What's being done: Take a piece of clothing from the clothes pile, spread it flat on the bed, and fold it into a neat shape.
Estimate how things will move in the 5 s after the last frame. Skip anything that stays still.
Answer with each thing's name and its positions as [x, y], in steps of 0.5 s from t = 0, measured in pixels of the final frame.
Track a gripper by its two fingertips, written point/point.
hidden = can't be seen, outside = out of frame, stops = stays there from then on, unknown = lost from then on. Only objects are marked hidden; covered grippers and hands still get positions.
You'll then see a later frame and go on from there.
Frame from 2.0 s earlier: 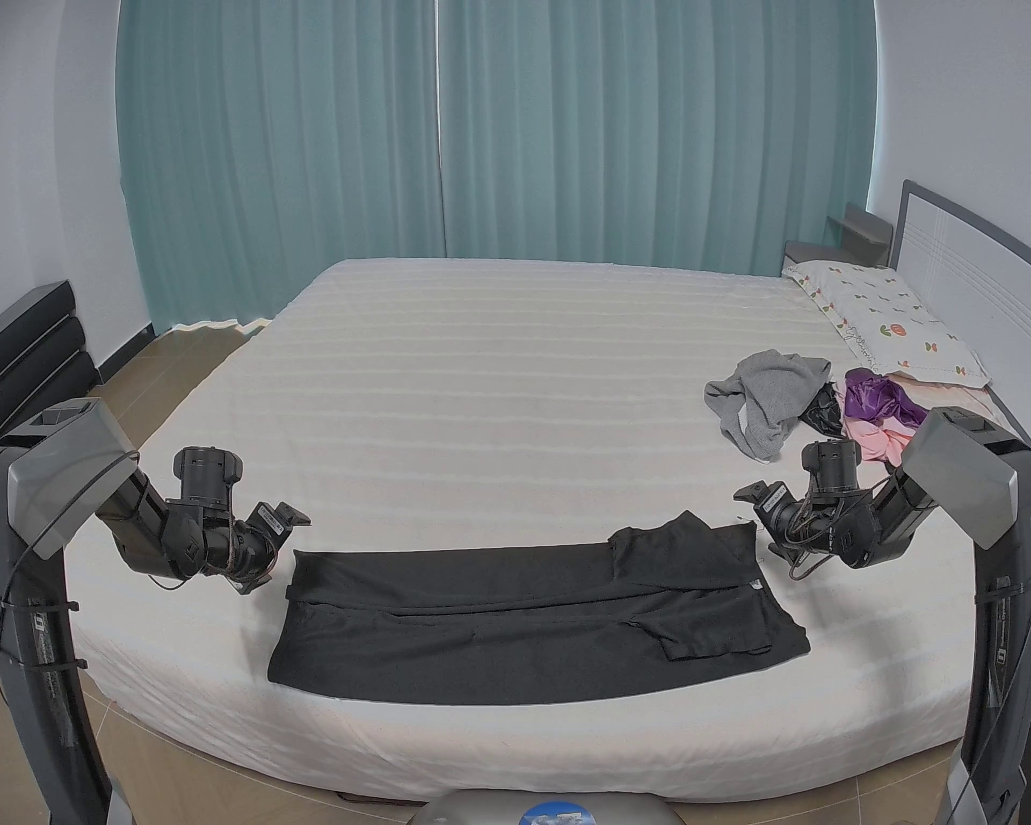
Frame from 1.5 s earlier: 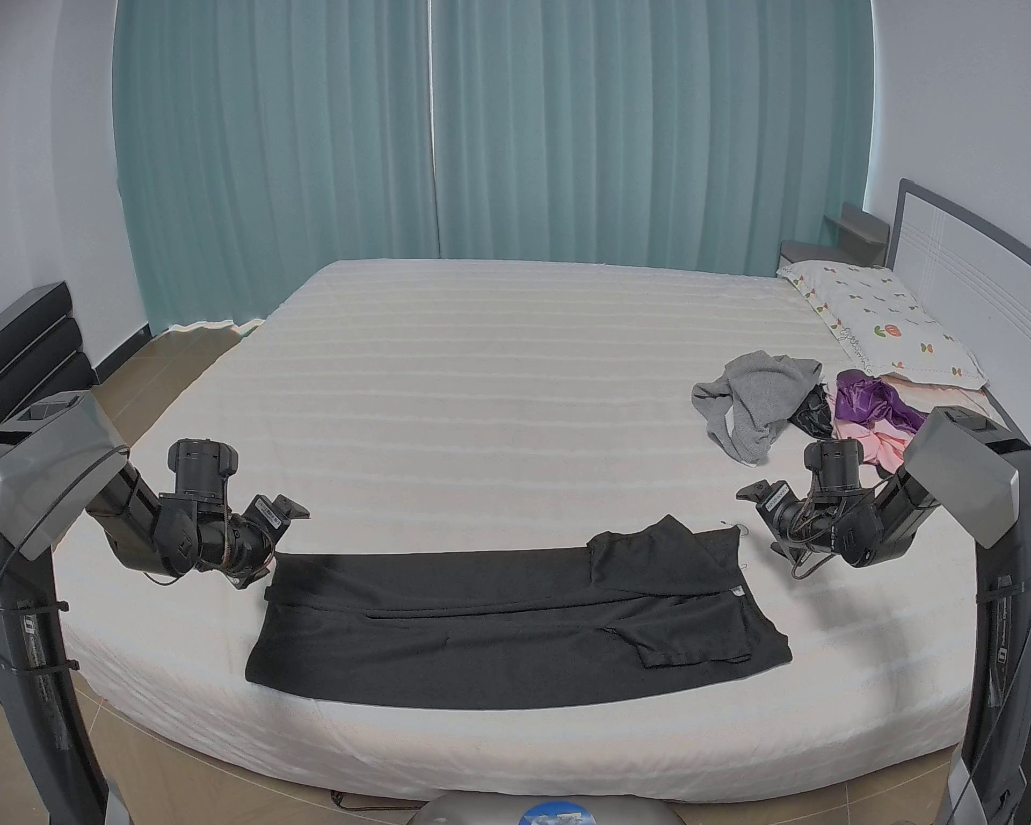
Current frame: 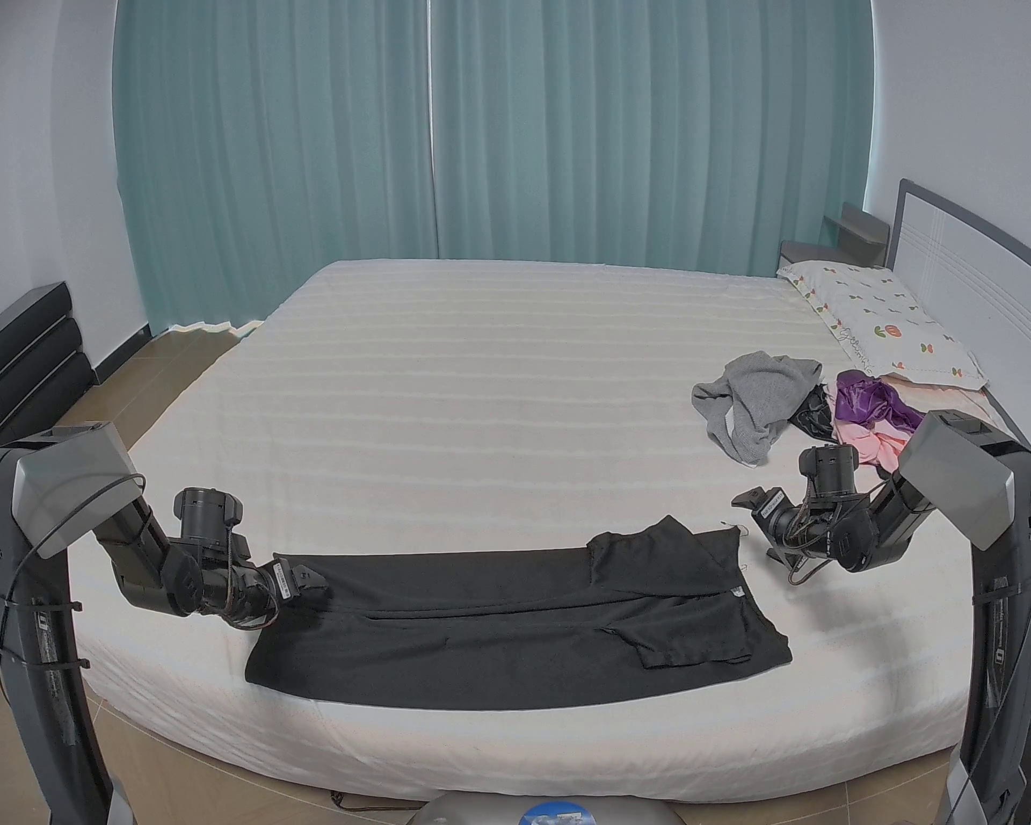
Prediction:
black shirt: [520, 622] [520, 622] [520, 617] [520, 599] [520, 588] [501, 588] [479, 588] [442, 586] [407, 588] [395, 593] [398, 596]
robot's left gripper: [269, 609]/[323, 586] [293, 604]/[297, 603] [291, 595]/[295, 593] [293, 580]/[297, 578] [307, 565]/[311, 563] [310, 562]/[314, 560] [327, 545]/[331, 542] [373, 543]/[378, 541] [430, 531]/[435, 529] [426, 551]/[480, 515] [396, 555]/[451, 506]

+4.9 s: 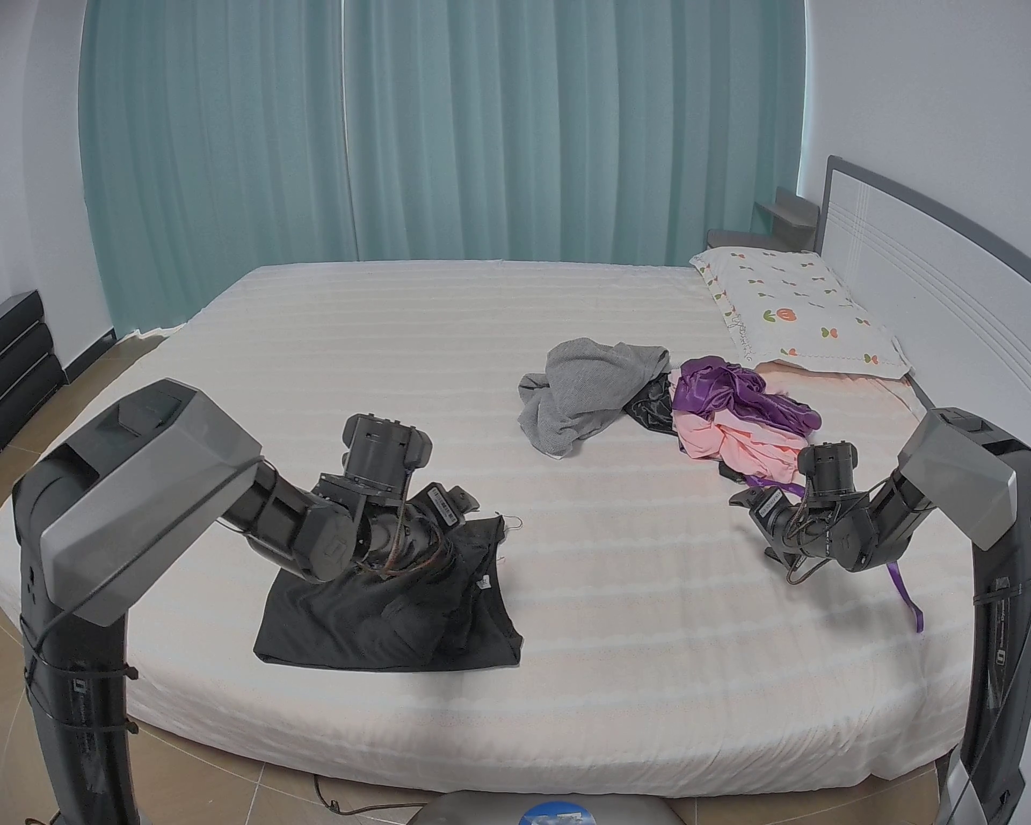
black shirt: [395, 596] [410, 596] [448, 597] [520, 600] [576, 602] [580, 607] stops
robot's left gripper: [410, 552]/[469, 507] [364, 567]/[404, 507] [331, 559]/[363, 496] [336, 564]/[368, 501] stops
robot's right gripper: [733, 504]/[767, 551] [727, 506]/[762, 553] [696, 504]/[738, 550] [633, 549]/[689, 579] [618, 583]/[683, 601] [611, 611]/[682, 611] [596, 608]/[670, 601] [618, 628]/[691, 613] [710, 625]/[779, 618] [694, 605]/[760, 605] [627, 616]/[692, 605]

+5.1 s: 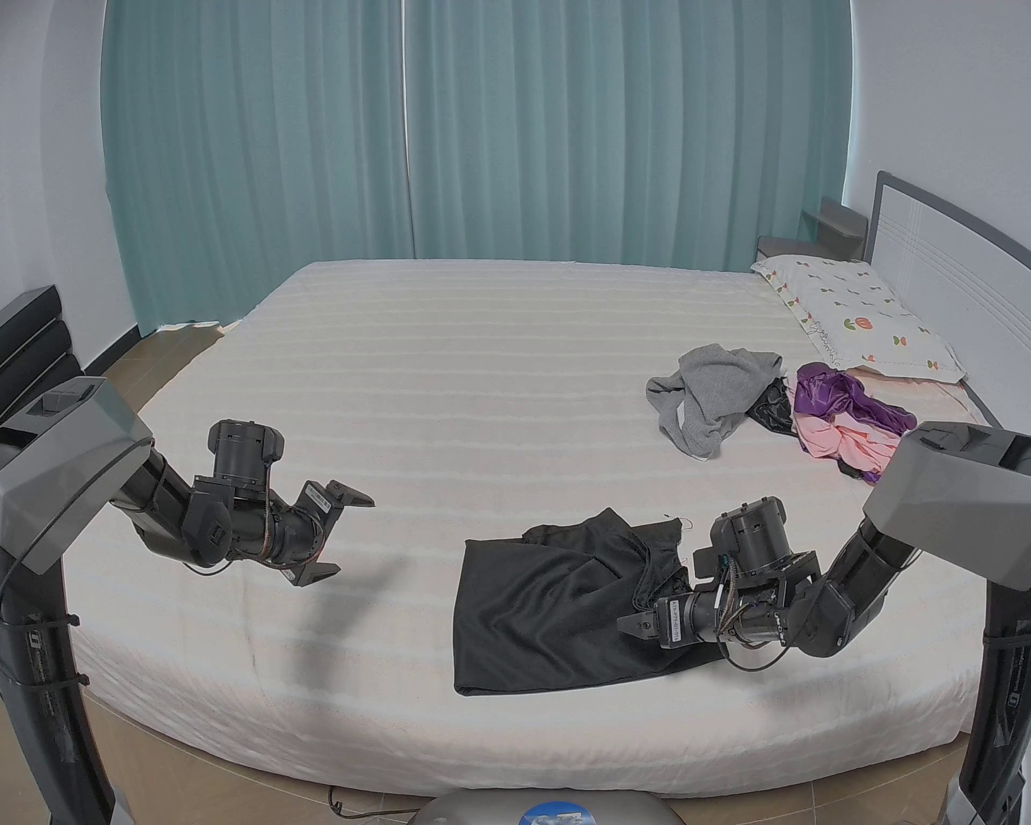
black shirt: [582, 609] [582, 609] [583, 609] [584, 617] [586, 626] [588, 636] stops
robot's left gripper: [338, 568]/[371, 506] [338, 568]/[371, 506] [338, 568]/[371, 506] [338, 567]/[371, 505] [337, 567]/[370, 505] [338, 569]/[371, 507] [338, 568]/[371, 507] [342, 570]/[376, 509] [374, 575]/[416, 519] [433, 577]/[489, 534] [462, 576]/[495, 554]
robot's right gripper: [623, 622]/[688, 610] [679, 620]/[682, 619] [713, 637]/[719, 636] [687, 598]/[747, 605] [635, 537]/[696, 551] [612, 552]/[659, 561] [654, 553]/[658, 554] [695, 555]/[698, 557] [700, 574]/[713, 579] [670, 531]/[719, 565] [663, 527]/[710, 561]

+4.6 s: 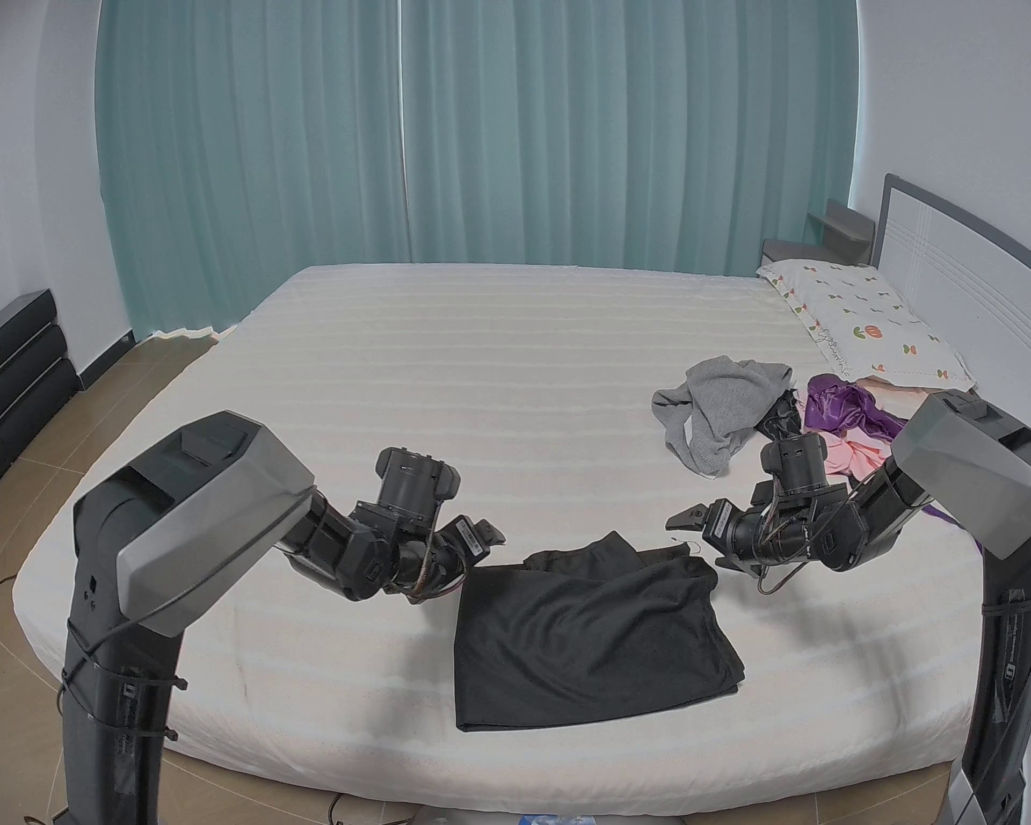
black shirt: [591, 636] [589, 634] [588, 632] [587, 630] [589, 629] [590, 629] [590, 630] [590, 630] [589, 622] [589, 610] [590, 608]
robot's left gripper: [441, 582]/[498, 541] [471, 571]/[484, 563] [463, 558]/[467, 555] [450, 553]/[453, 550] [448, 558]/[451, 555] [448, 560]/[451, 558] [428, 578]/[472, 541] [420, 584]/[470, 535] [411, 599]/[461, 546] stops
robot's right gripper: [670, 526]/[717, 561] [662, 530]/[709, 564] [657, 523]/[703, 556] [671, 557]/[673, 559] [688, 540]/[691, 542] [689, 537]/[692, 539] [674, 528]/[703, 549] [678, 530]/[725, 561] [684, 611]/[735, 624] [683, 604]/[732, 615] [715, 622]/[718, 623]

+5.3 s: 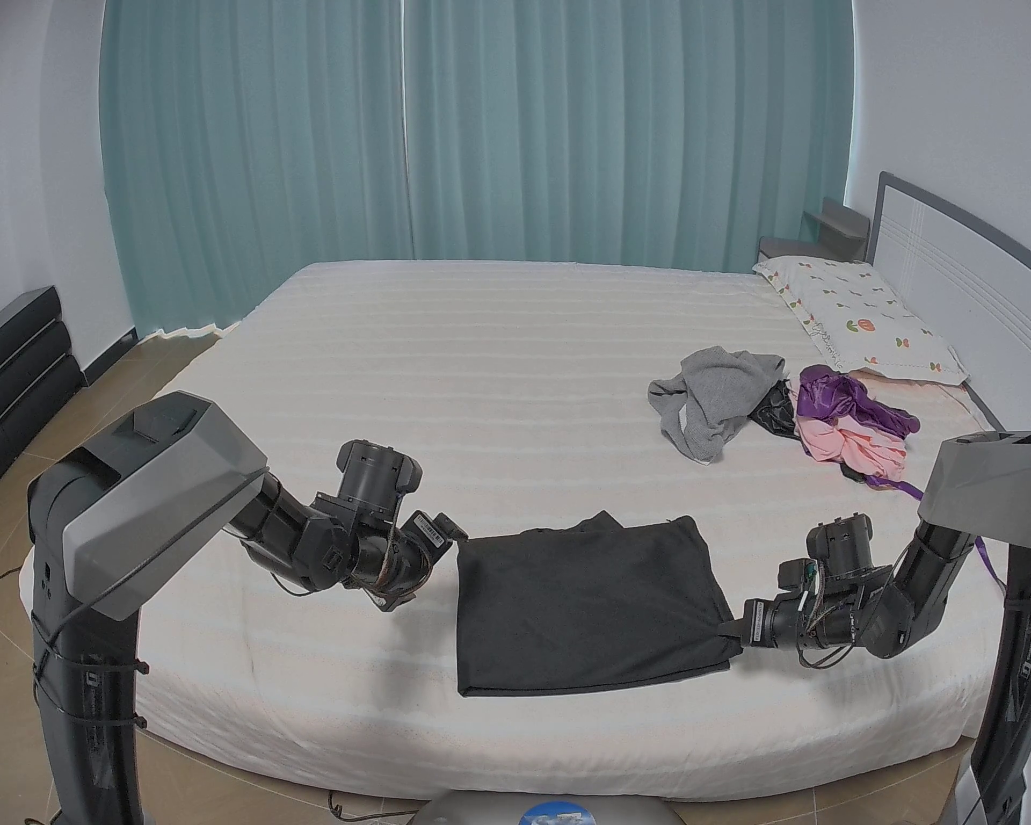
robot's right gripper: [722, 630]/[725, 630] [700, 616]/[750, 622] [675, 510]/[720, 540] [667, 507]/[701, 534] [689, 518]/[691, 520] [686, 518]/[696, 526] [680, 493]/[722, 529] [698, 515]/[742, 555] [703, 519]/[741, 564] [704, 521]/[742, 567] [702, 537]/[744, 576]

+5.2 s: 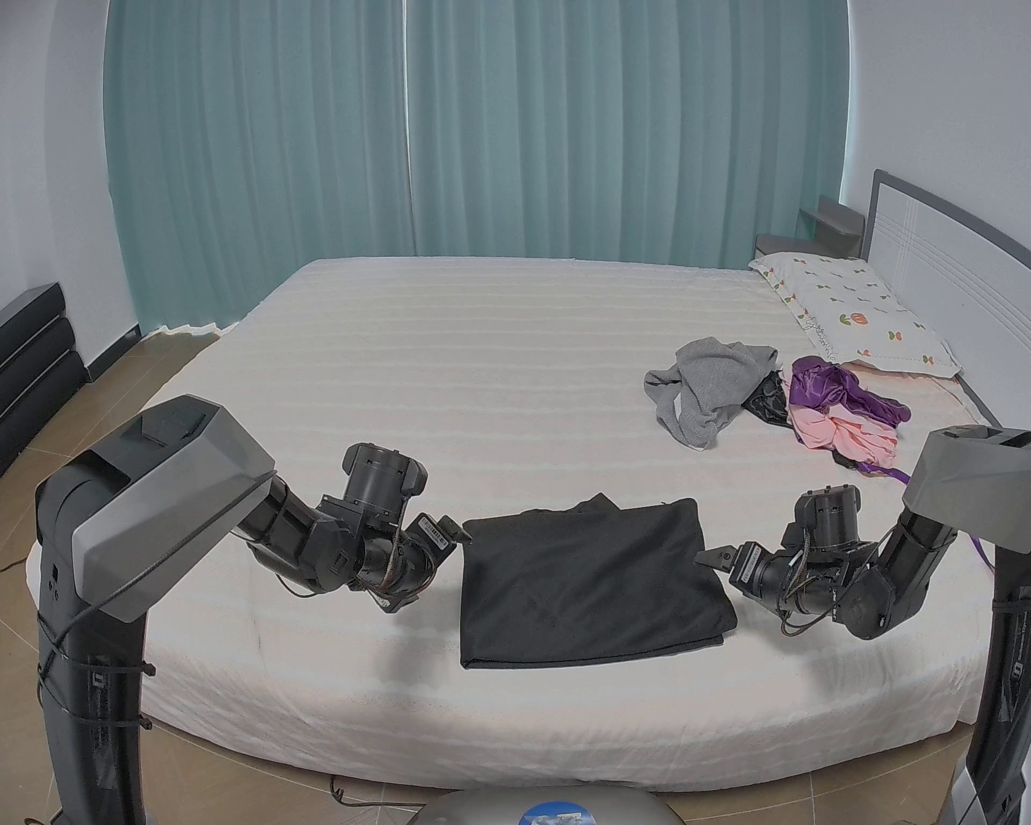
black shirt: [591, 585] [592, 585] [593, 585] [584, 584] [556, 588] [541, 591] stops
robot's left gripper: [415, 595]/[466, 542] [415, 595]/[465, 542] [414, 594]/[464, 541] [419, 588]/[469, 534] [413, 578]/[465, 528] [398, 572]/[454, 535] [405, 590]/[461, 556] [406, 591]/[462, 557] [431, 575]/[435, 573] stops
robot's right gripper: [698, 560]/[745, 591] [728, 609]/[731, 610] [727, 609]/[739, 614] [715, 557]/[761, 589] [715, 551]/[760, 584] [711, 550]/[756, 583] [707, 553]/[752, 586] stops

